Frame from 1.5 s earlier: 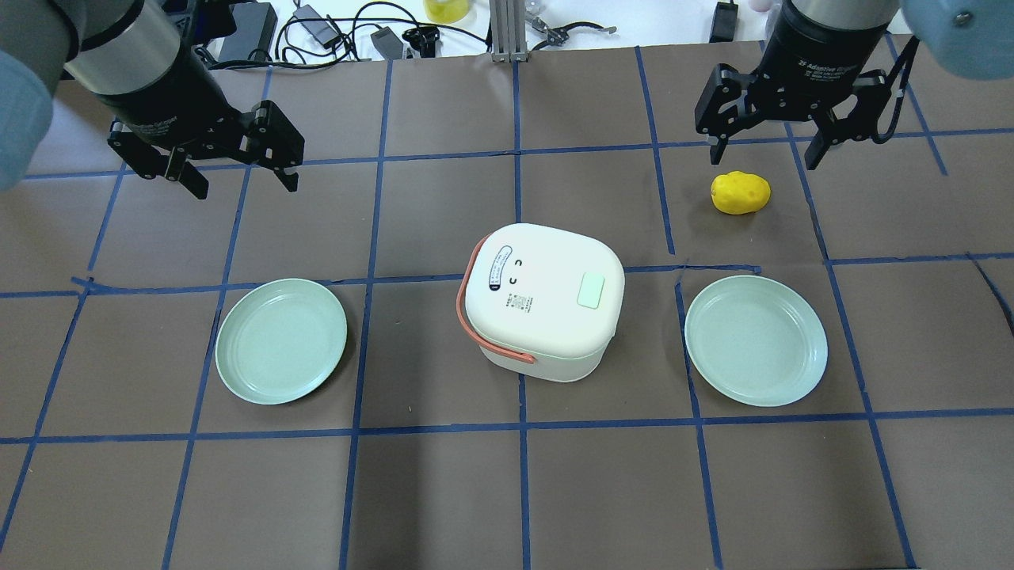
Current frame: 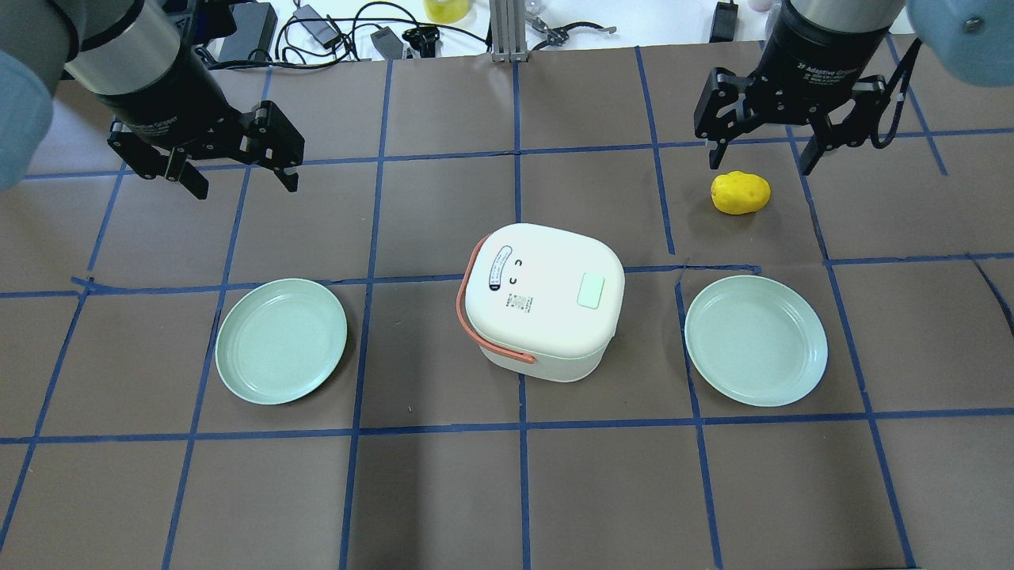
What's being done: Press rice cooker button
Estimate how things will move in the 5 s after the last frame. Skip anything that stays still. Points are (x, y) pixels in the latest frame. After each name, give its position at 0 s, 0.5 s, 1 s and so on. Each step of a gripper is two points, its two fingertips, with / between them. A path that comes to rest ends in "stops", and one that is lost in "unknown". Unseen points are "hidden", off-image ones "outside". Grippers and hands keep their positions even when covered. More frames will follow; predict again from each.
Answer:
white rice cooker with orange handle: (542, 301) (542, 301) (542, 301) (542, 301) (542, 301) (542, 301) (543, 302) (542, 300) (538, 290) (534, 280) (534, 280)
robot's right gripper: (716, 162)/(800, 168) (673, 193)/(714, 200) (630, 239)/(630, 239) (605, 275)/(606, 275) (600, 290)/(600, 290) (595, 291)/(595, 291) (595, 293)/(595, 293) (594, 285)/(594, 285) (595, 197)/(625, 203) (652, 142)/(737, 155) (728, 138)/(816, 145)

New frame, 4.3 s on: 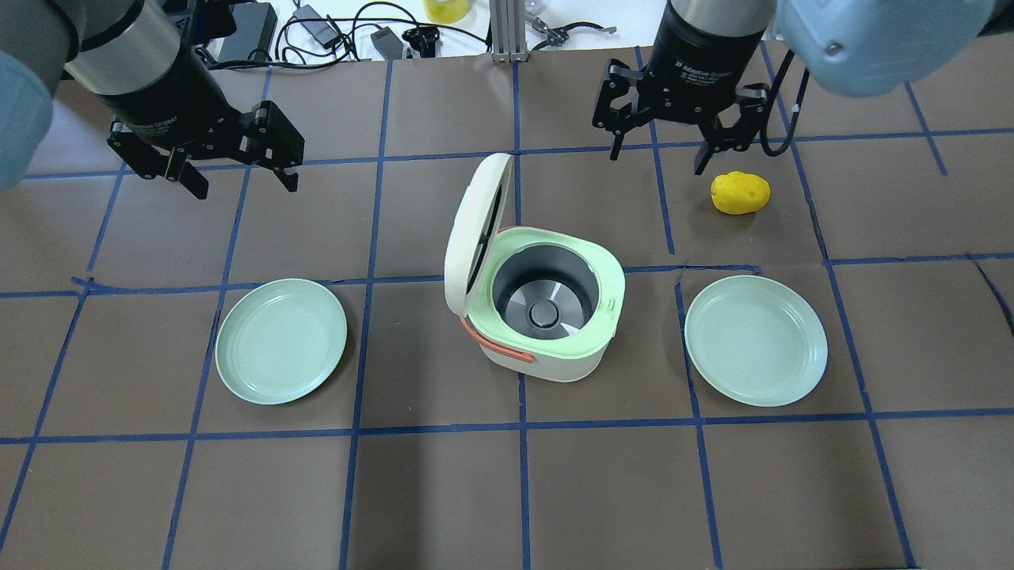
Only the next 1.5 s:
robot's right gripper: (621, 156)/(691, 168) (709, 136)/(796, 146) (737, 139)/(825, 146) (748, 140)/(839, 144)

